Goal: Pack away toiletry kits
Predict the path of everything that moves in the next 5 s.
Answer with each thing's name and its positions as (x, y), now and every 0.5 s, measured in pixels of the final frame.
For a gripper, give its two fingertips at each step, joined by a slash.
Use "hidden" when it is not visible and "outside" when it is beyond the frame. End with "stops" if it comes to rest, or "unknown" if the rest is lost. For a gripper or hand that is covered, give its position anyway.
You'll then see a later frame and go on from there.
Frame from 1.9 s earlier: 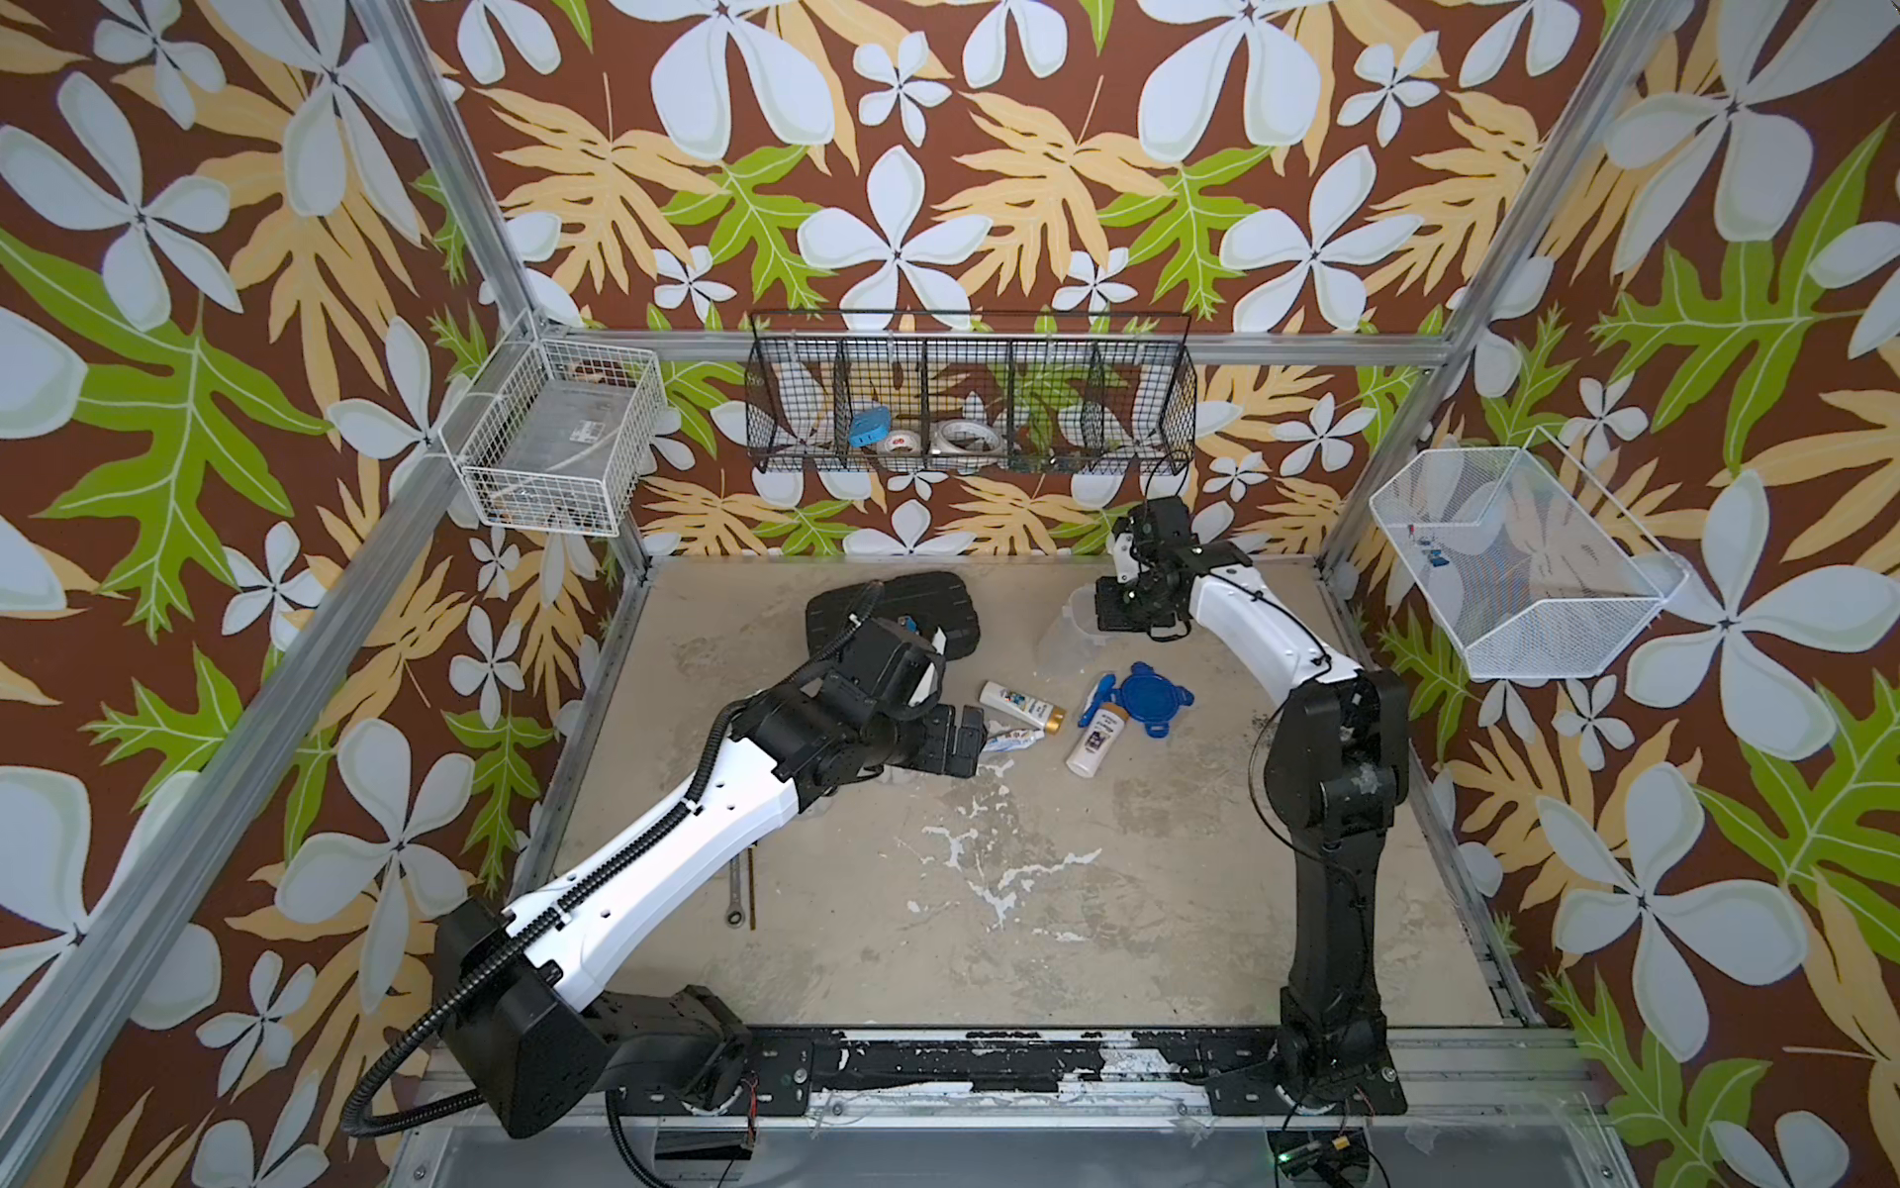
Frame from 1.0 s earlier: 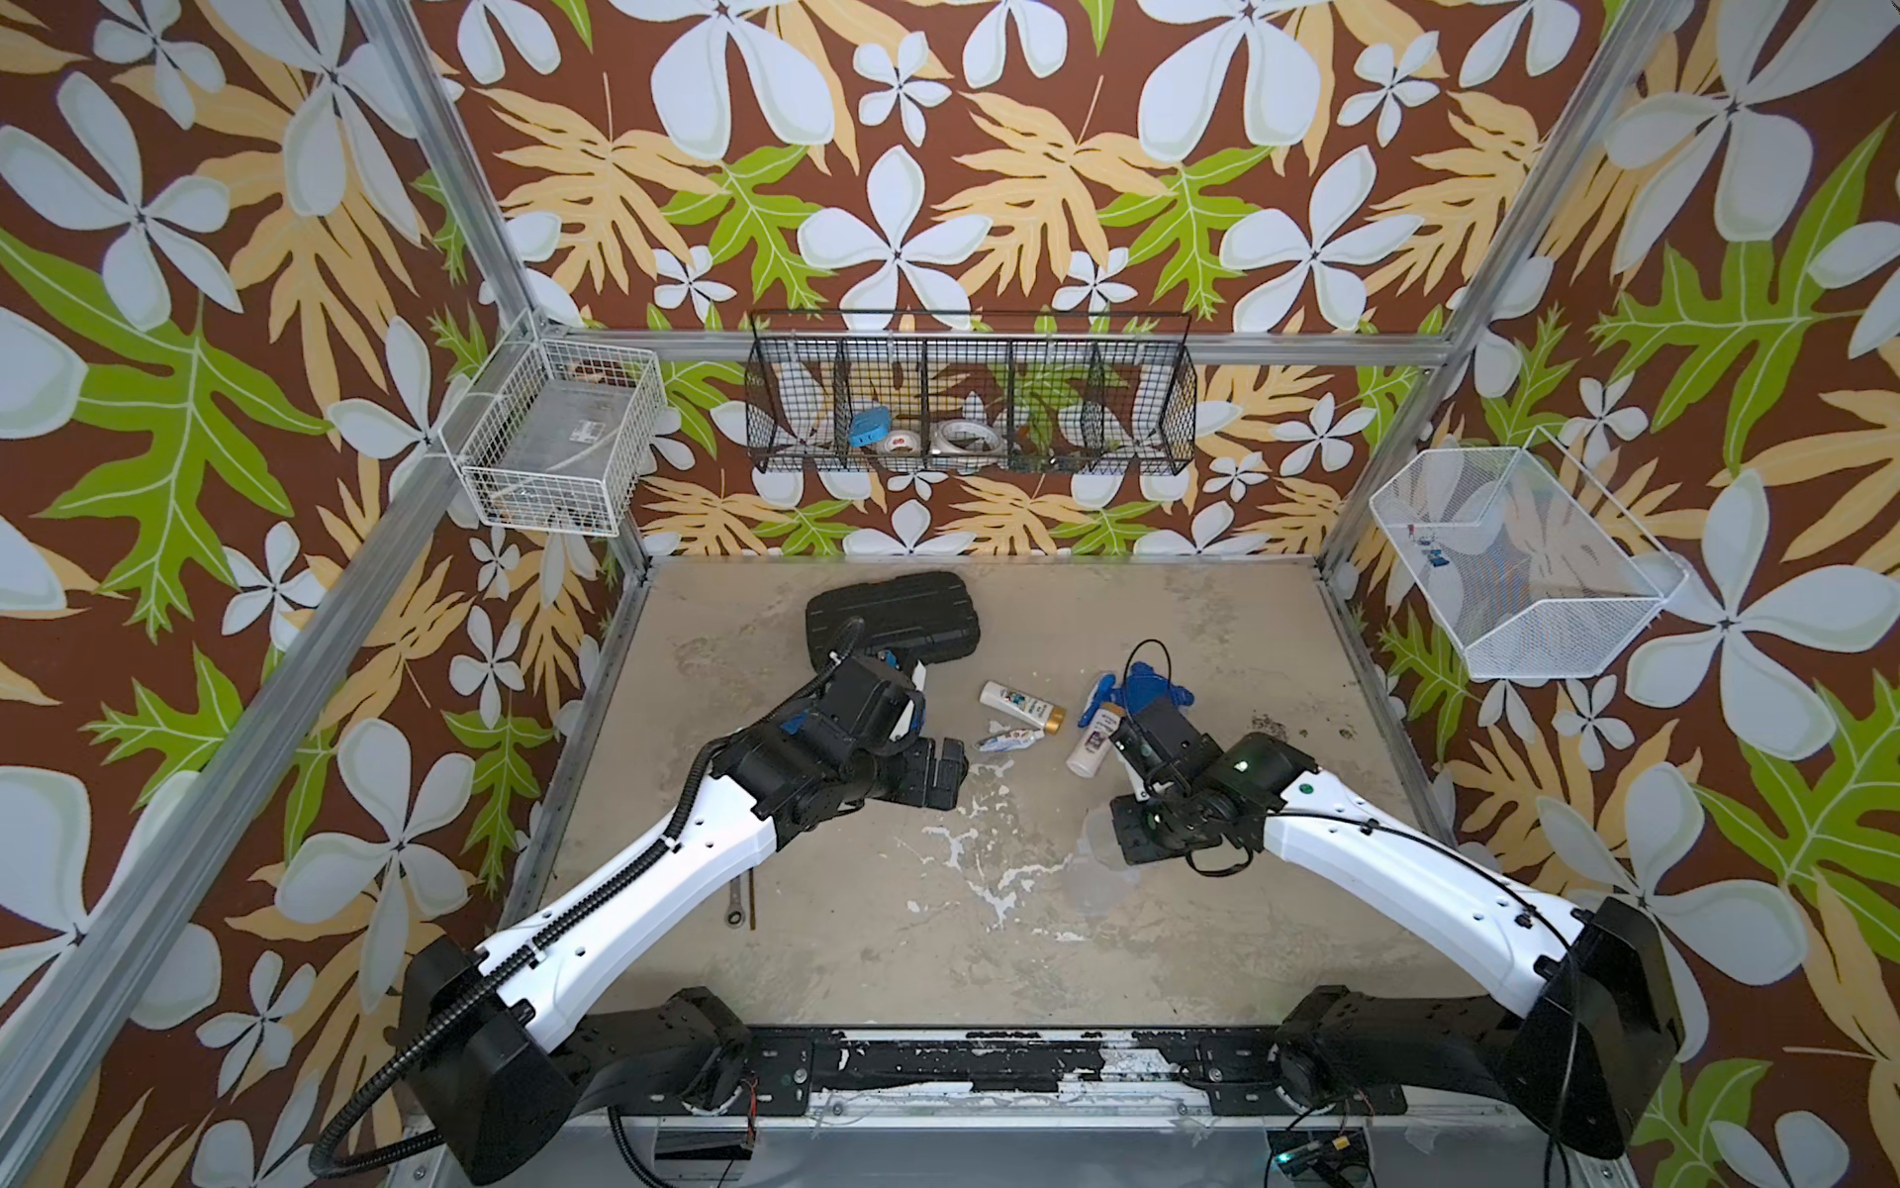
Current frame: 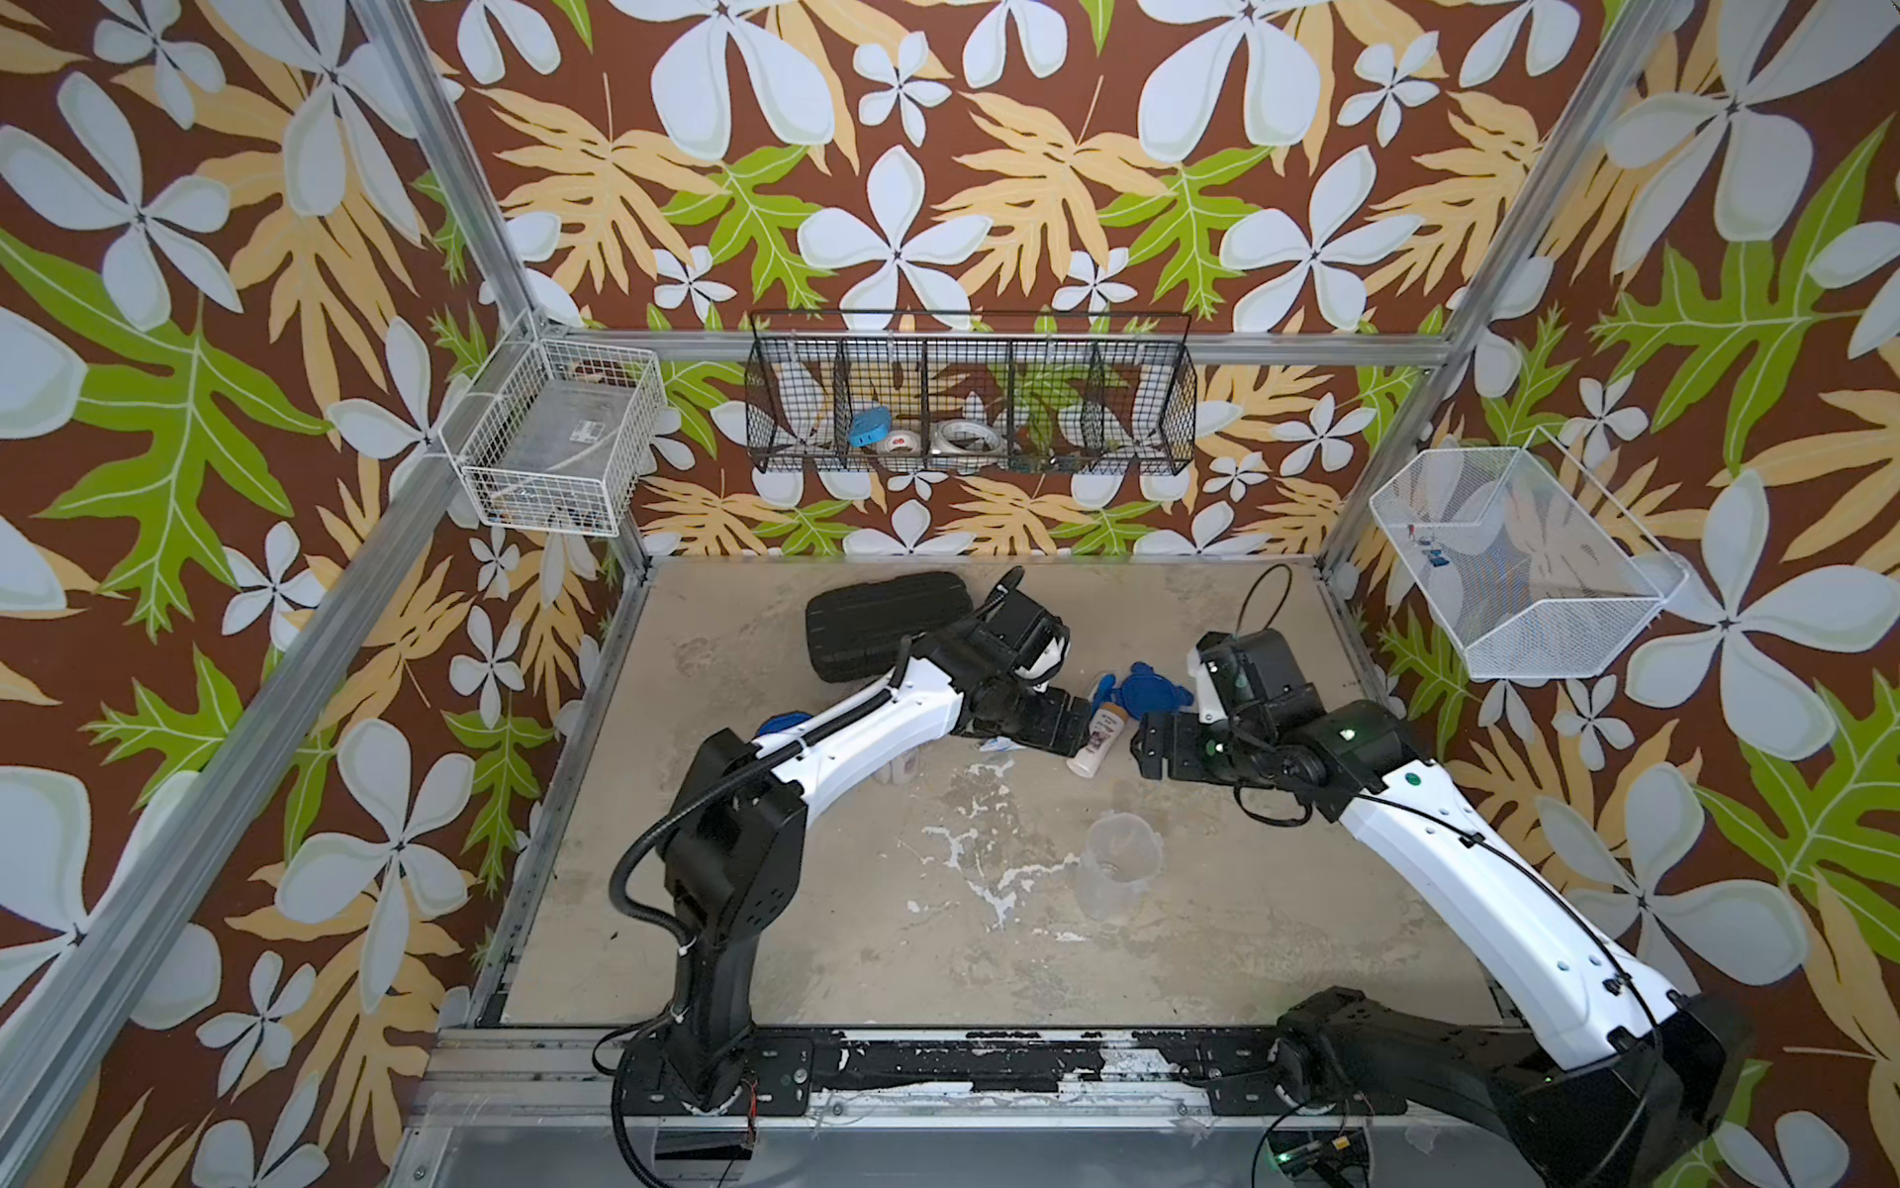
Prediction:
pinkish bottle with orange cap: (1096, 740) hidden hidden (1075, 748) (1078, 725) (1081, 731) (1110, 745) (1128, 768) (1134, 800) (1140, 824) (1143, 834)
robot's left gripper: (1024, 723)/(1085, 737) (1062, 746)/(1113, 765) (1067, 734)/(1105, 756) (1066, 749)/(1083, 760) (1049, 737)/(1069, 750) (1063, 760)/(1082, 775) (1080, 763)/(1100, 781) (1041, 732)/(1094, 767) (1029, 679)/(1079, 702) (1007, 671)/(1052, 700) (1003, 692)/(1044, 722)
robot's right gripper: (1133, 746)/(1207, 753) (1163, 743)/(1233, 757) (1178, 747)/(1249, 761) (1182, 763)/(1250, 780) (1136, 734)/(1186, 752) (1082, 739)/(1103, 749) (1095, 735)/(1102, 739) (1141, 729)/(1154, 728) (1129, 781)/(1143, 775) (1126, 787)/(1141, 781) (1132, 799)/(1149, 794)

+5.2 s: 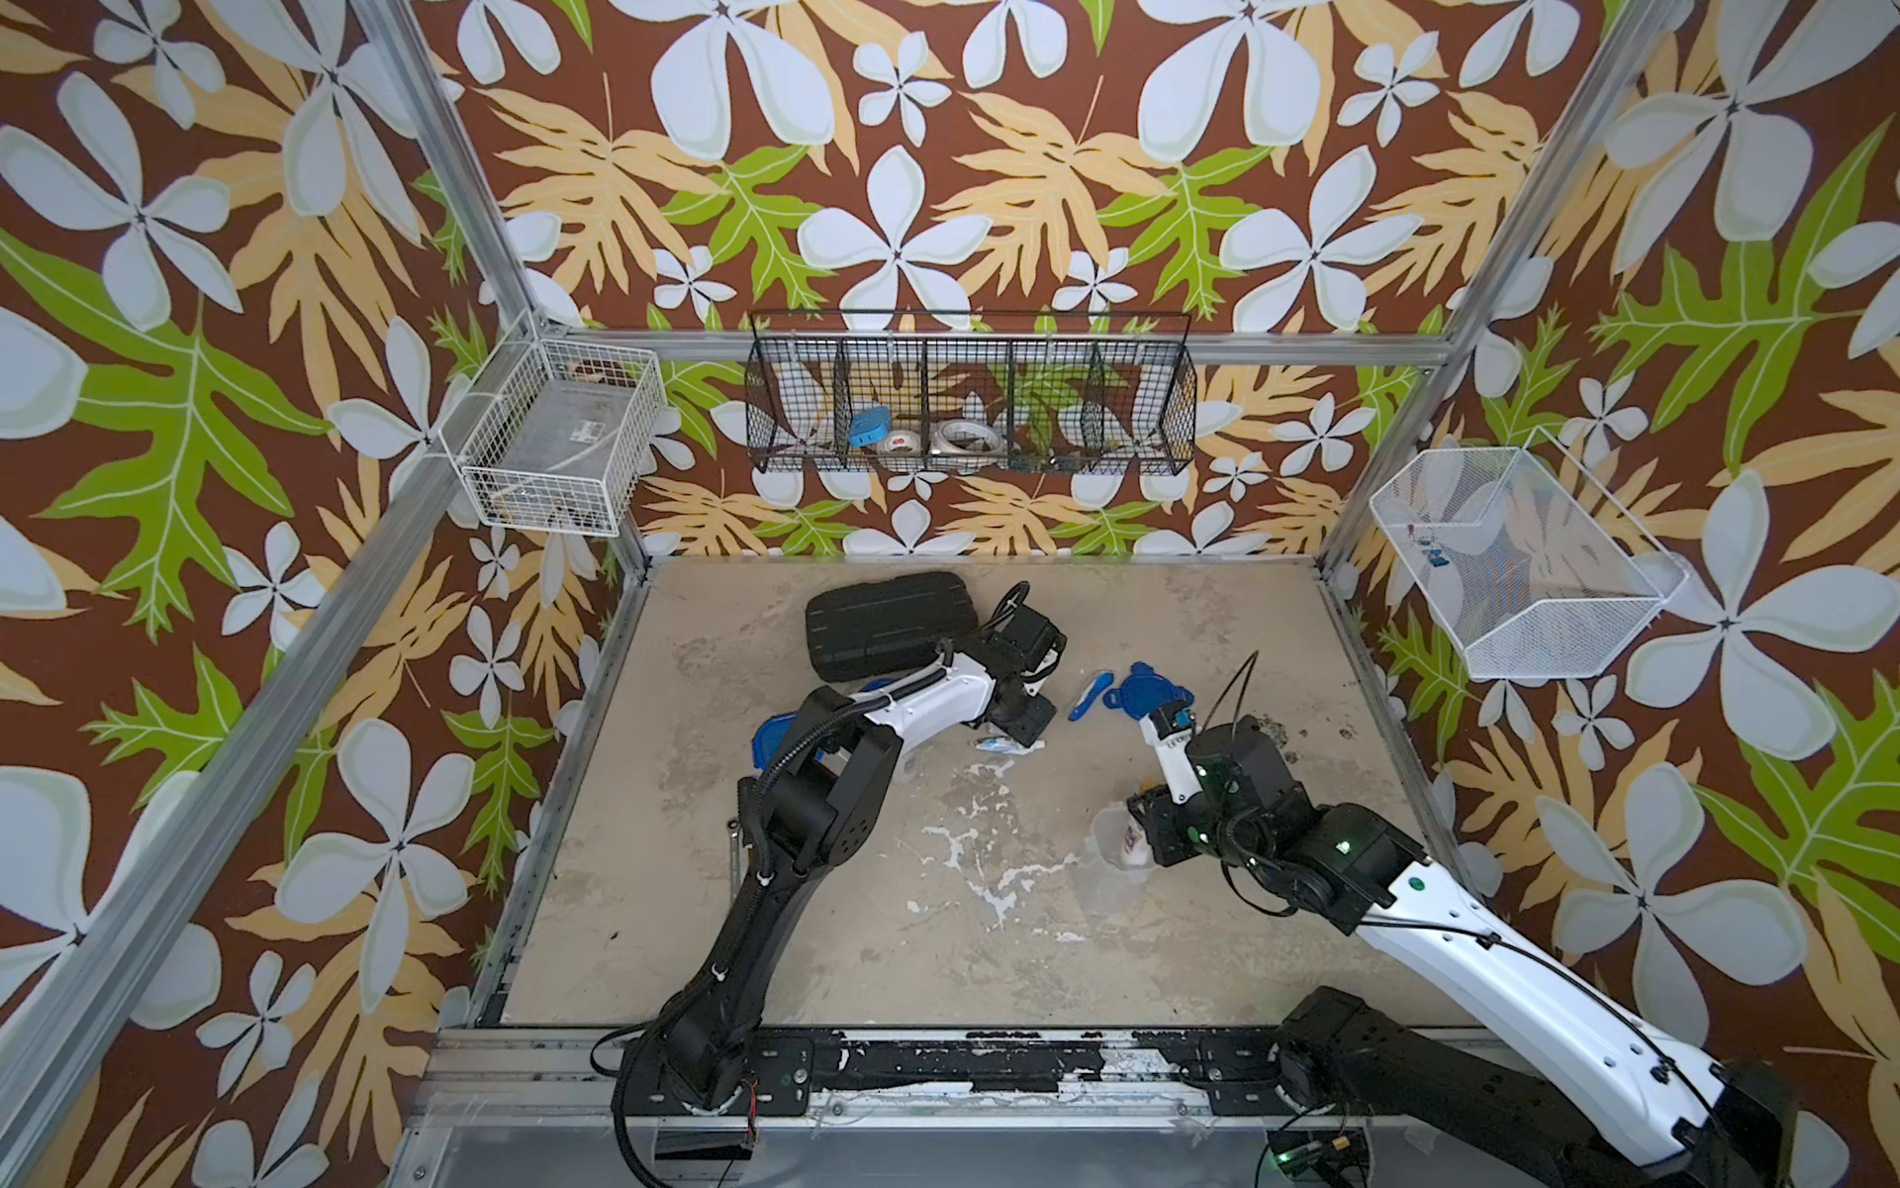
pinkish bottle with orange cap: (1143, 838) (1124, 867) stops
white bottle with green label and orange cap: hidden (1018, 704) (1026, 702) (1046, 726) (1065, 748) (1102, 778) (1138, 806) (1150, 823) (1148, 831) (1142, 846) (1129, 864)
robot's left gripper: (1002, 703)/(1036, 728) (1007, 719)/(1017, 726) (1006, 710)/(1017, 718) (1030, 758)/(1042, 767) (1043, 777)/(1055, 787) (1019, 768)/(1067, 813) (1008, 782)/(1058, 821) (995, 762)/(1042, 790) (1005, 734)/(1050, 761) (1053, 702)/(1097, 724) (1063, 695)/(1099, 716)
robot's right gripper: (1131, 803)/(1147, 798) (1126, 802)/(1156, 793) (1107, 768)/(1156, 763) (1063, 729)/(1102, 740) (1052, 741)/(1066, 746) (1093, 737)/(1104, 737) (1131, 798)/(1147, 794) (1140, 809)/(1156, 805) (1140, 816)/(1155, 812) (1134, 821)/(1157, 815) (1141, 809)/(1188, 802)

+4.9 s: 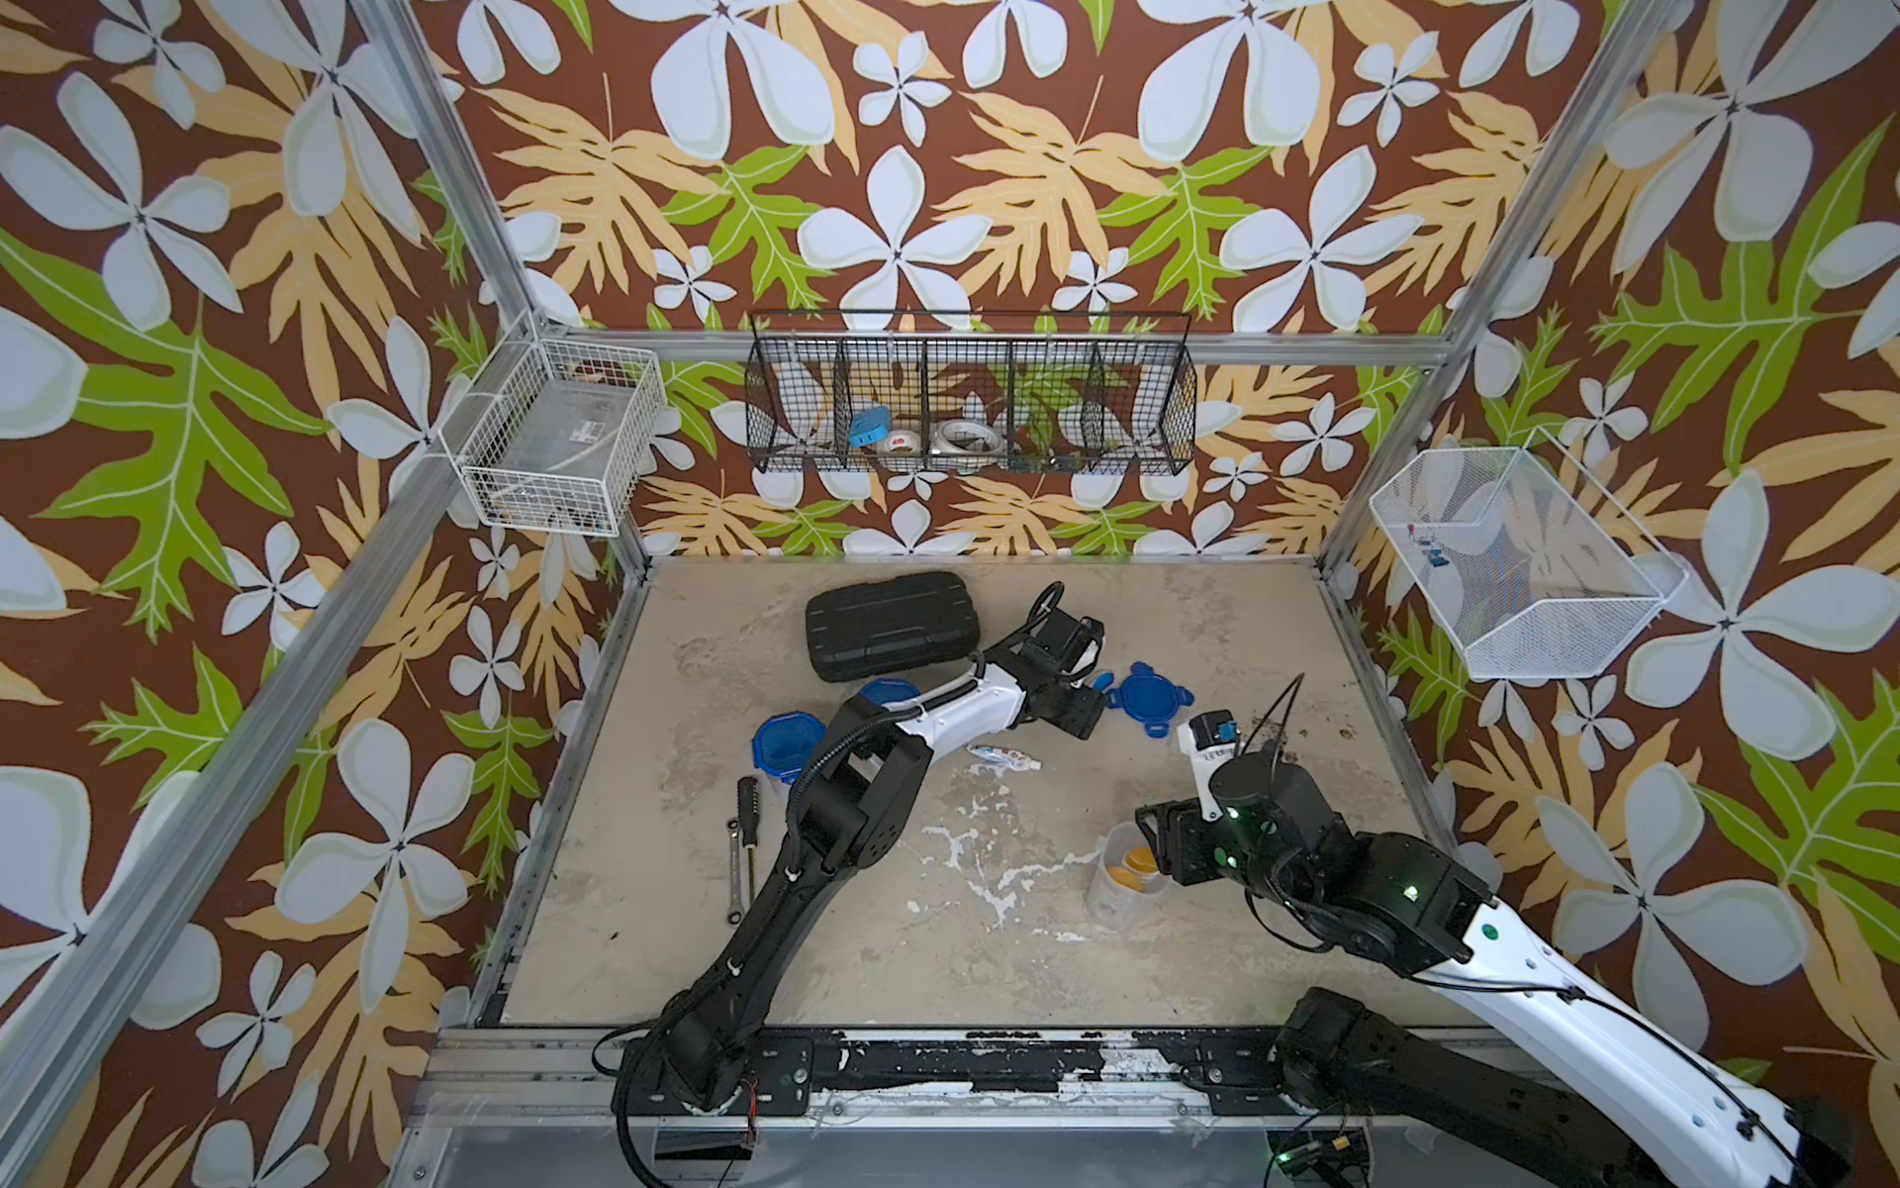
blue travel toothbrush: (1092, 698) (1092, 698) (1092, 698) (1092, 698) (1091, 703) (1075, 710) (1068, 721) (1087, 741) (1102, 760) (1111, 786) (1135, 829)
robot's left gripper: (1060, 696)/(1099, 717) (1063, 698)/(1083, 711) (1063, 714)/(1074, 722) (1061, 701)/(1087, 719) (1070, 713)/(1082, 722) (1050, 734)/(1060, 741) (1038, 739)/(1049, 747) (1066, 760)/(1077, 771) (1070, 773)/(1086, 789) (1007, 780)/(1047, 812) (995, 786)/(1036, 815)
robot's right gripper: (1138, 814)/(1182, 806) (1148, 803)/(1197, 797) (1174, 791)/(1224, 790) (1185, 796)/(1234, 797) (1173, 794)/(1227, 794) (1152, 766)/(1203, 772) (1124, 746)/(1168, 765) (1084, 735)/(1115, 757) (1091, 747)/(1096, 750) (1101, 768)/(1109, 769) (1123, 816)/(1134, 814)

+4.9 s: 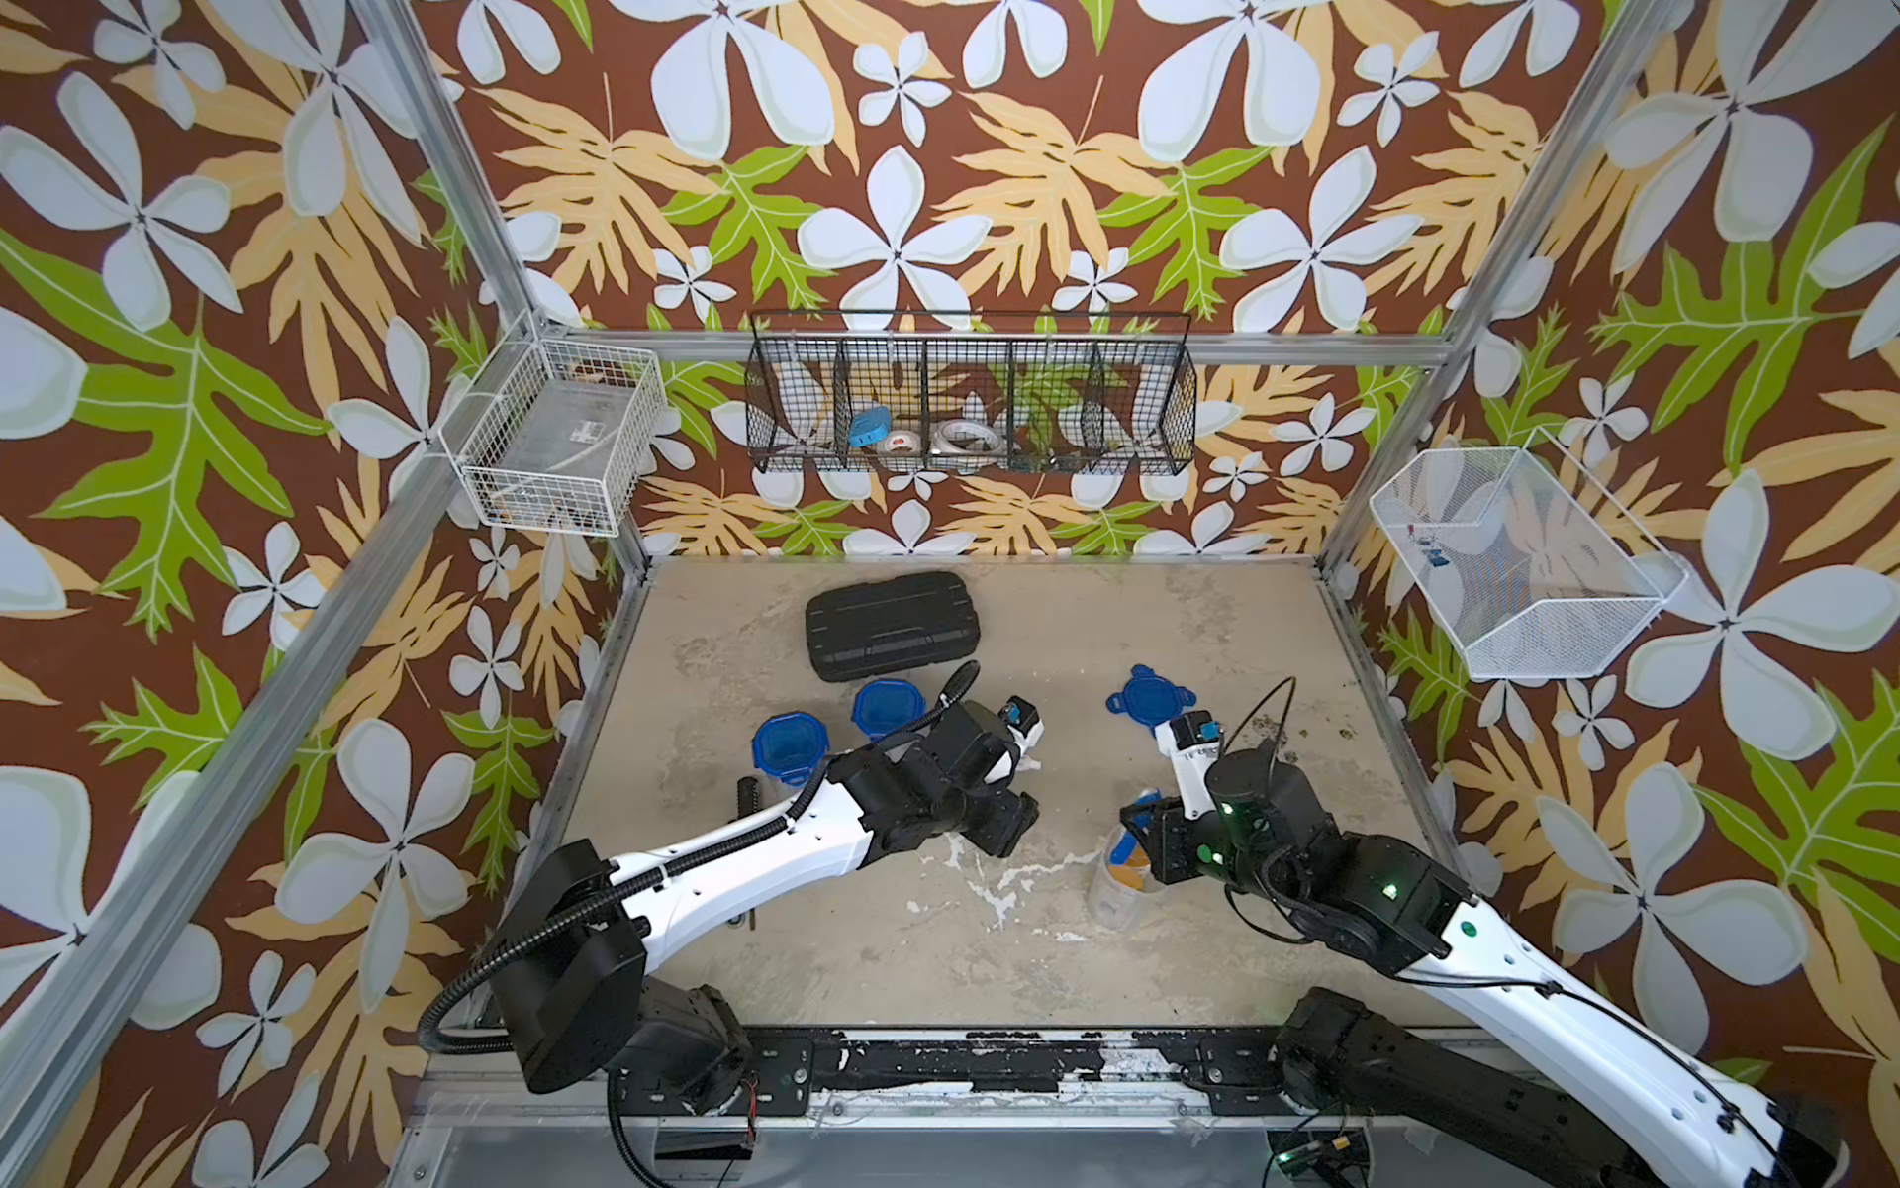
blue travel toothbrush: (1134, 829) (1141, 829) (1148, 836) (1154, 865) (1150, 875) stops
small toothpaste tube: (1003, 760) hidden hidden hidden hidden hidden hidden (1005, 766) (1012, 776) (1032, 767) (1065, 773)
robot's left gripper: (993, 788)/(1034, 816) (1003, 786)/(1043, 814) (1002, 795)/(1041, 824) (1005, 780)/(1045, 807) (1004, 747)/(1041, 775) (998, 755)/(1034, 780) (996, 763)/(1019, 780) (986, 774)/(1002, 786) (1001, 813)/(1004, 815) (1019, 784)/(1022, 787) (1057, 795)/(1060, 798)
robot's right gripper: (1122, 814)/(1133, 812) (1133, 819)/(1145, 817) (1148, 804)/(1160, 802) (1159, 832)/(1171, 830) (1148, 840)/(1175, 836) (1146, 830)/(1186, 824) (1150, 813)/(1192, 808) (1148, 809)/(1190, 804) (1157, 792)/(1202, 795) (1094, 774)/(1137, 777) (1053, 774)/(1085, 779)

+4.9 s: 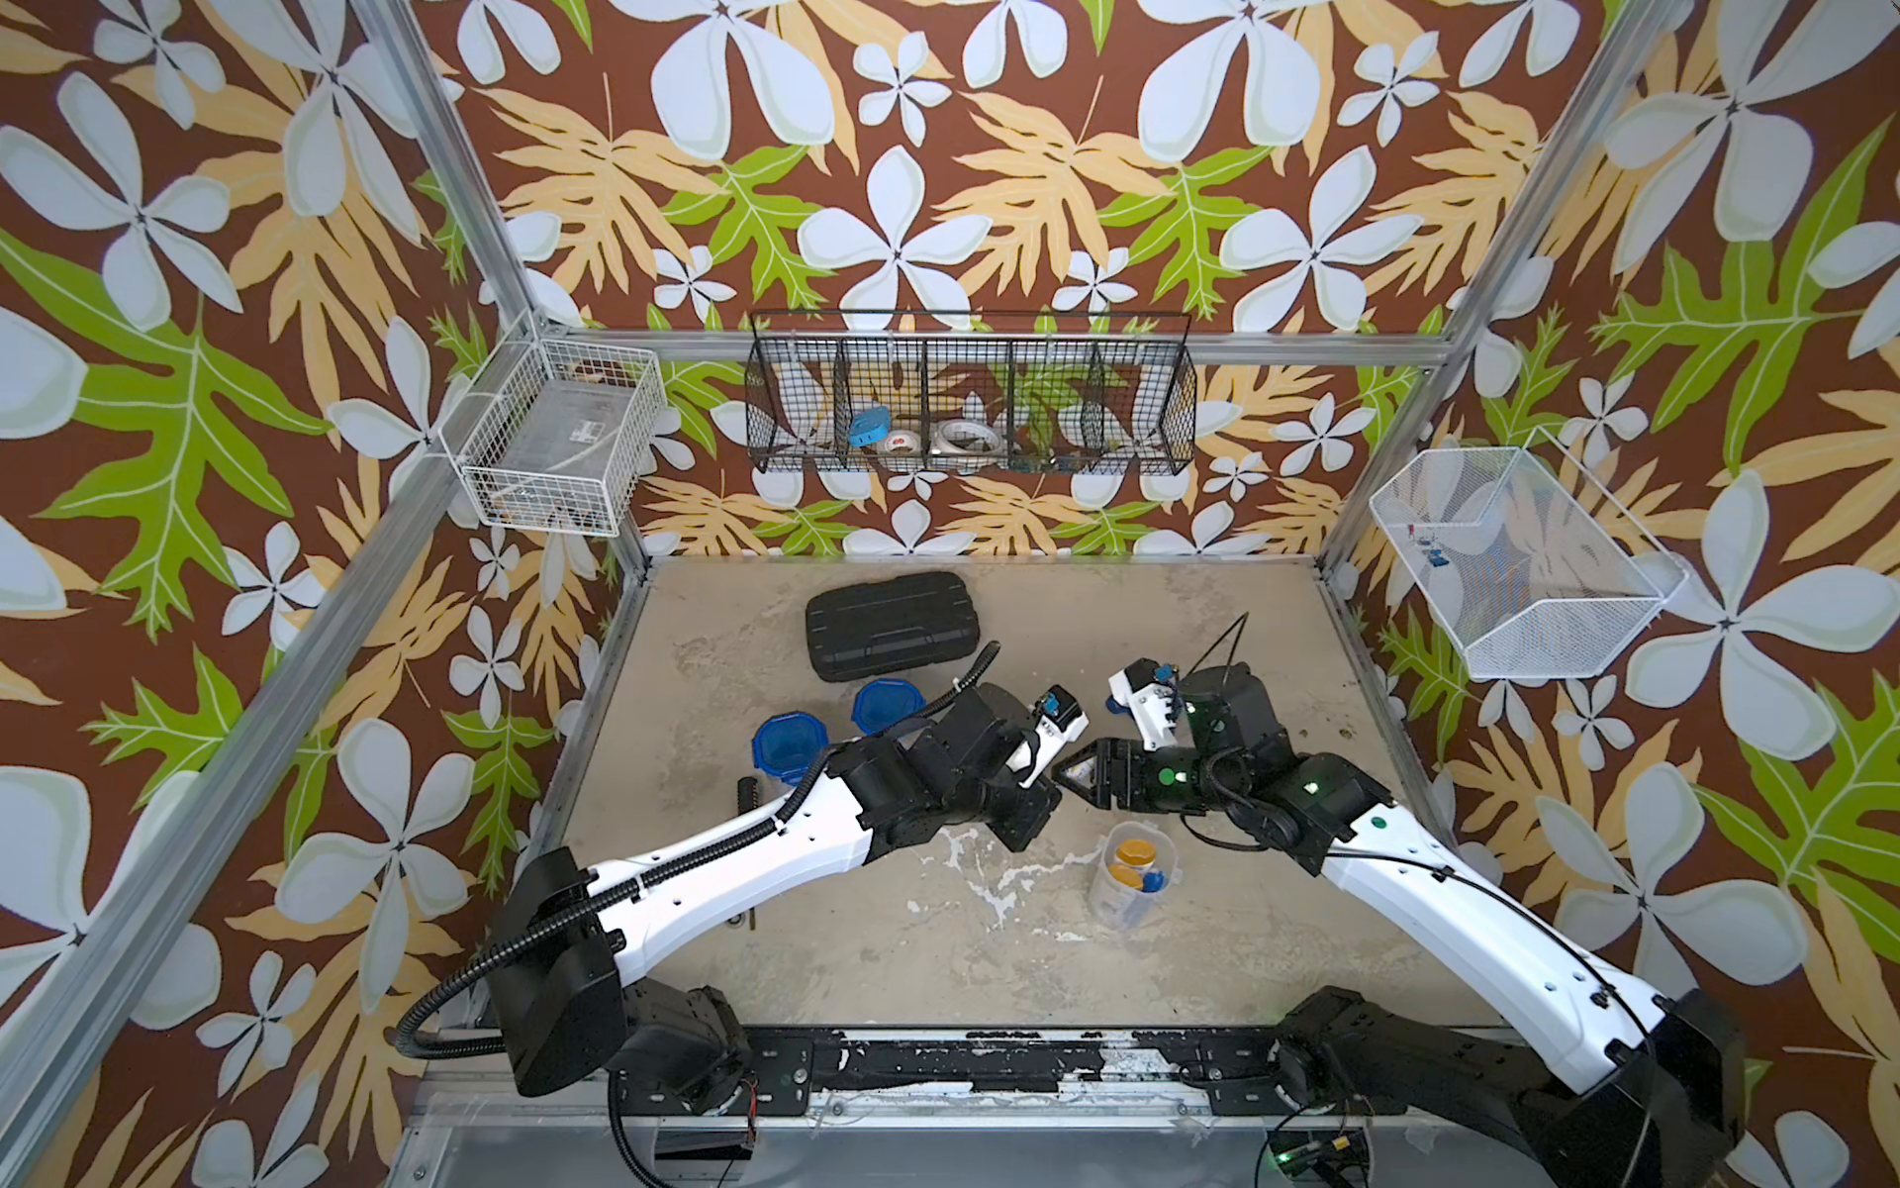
small toothpaste tube: (1063, 772) (1072, 778) (1096, 793) (1149, 843) (1147, 853) (1145, 862) stops
robot's left gripper: (1054, 793)/(1057, 796) (1062, 799)/(1065, 802) (1029, 796)/(1067, 831) (1004, 786)/(1043, 816) (1004, 781)/(1043, 811) (1002, 780)/(1041, 810) (1002, 780)/(1041, 810) (1000, 778)/(1065, 820) (997, 791)/(1064, 825) stops
robot's right gripper: (1054, 772)/(1089, 776) (1062, 775)/(1073, 777) (1098, 763)/(1104, 763) (1149, 808)/(1157, 806) (1161, 828)/(1169, 826) (1152, 842)/(1168, 839) (1142, 819)/(1179, 812) (1159, 732)/(1236, 733) (1127, 668)/(1192, 665) (1111, 670)/(1168, 664) (1115, 709)/(1172, 701)

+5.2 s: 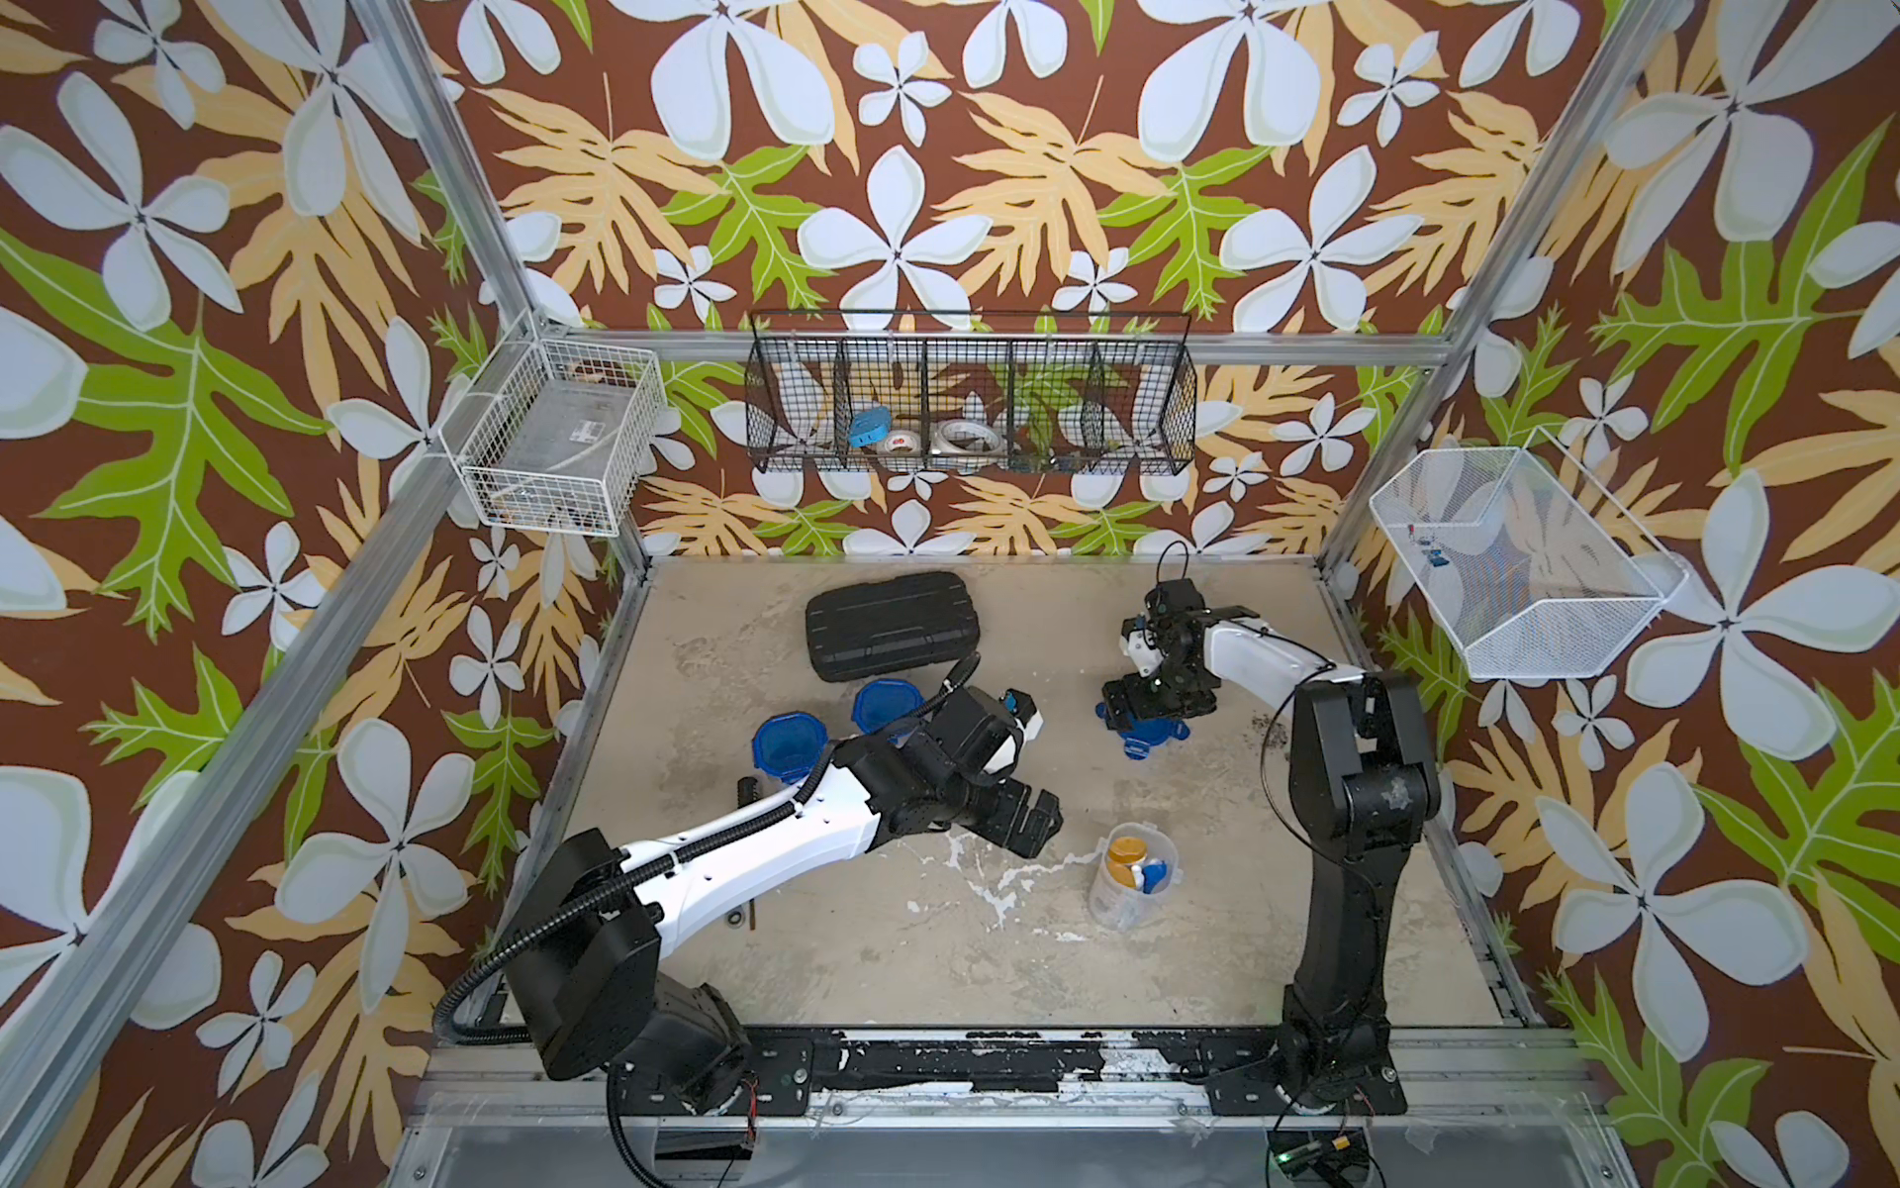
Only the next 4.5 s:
blue lid with tabs: (1143, 719) (1137, 719) (1145, 718) (1152, 735) (1150, 779) (1147, 817) (1143, 855) stops
robot's left gripper: (992, 791)/(1058, 823) (986, 791)/(1052, 824) (979, 790)/(1046, 822) (964, 783)/(1033, 812) (917, 800)/(989, 823) (910, 797)/(981, 820) (910, 799)/(981, 824) (912, 801)/(983, 826) (916, 800)/(986, 825) (948, 780)/(1014, 805)
robot's right gripper: (1110, 725)/(1169, 714) (1111, 727)/(1166, 715) (1123, 717)/(1178, 704) (1128, 737)/(1189, 722) (1101, 814)/(1171, 802) (1100, 846)/(1175, 837) (1110, 858)/(1186, 849) (1101, 861)/(1175, 851) (1098, 857)/(1183, 847) (1105, 837)/(1192, 831)

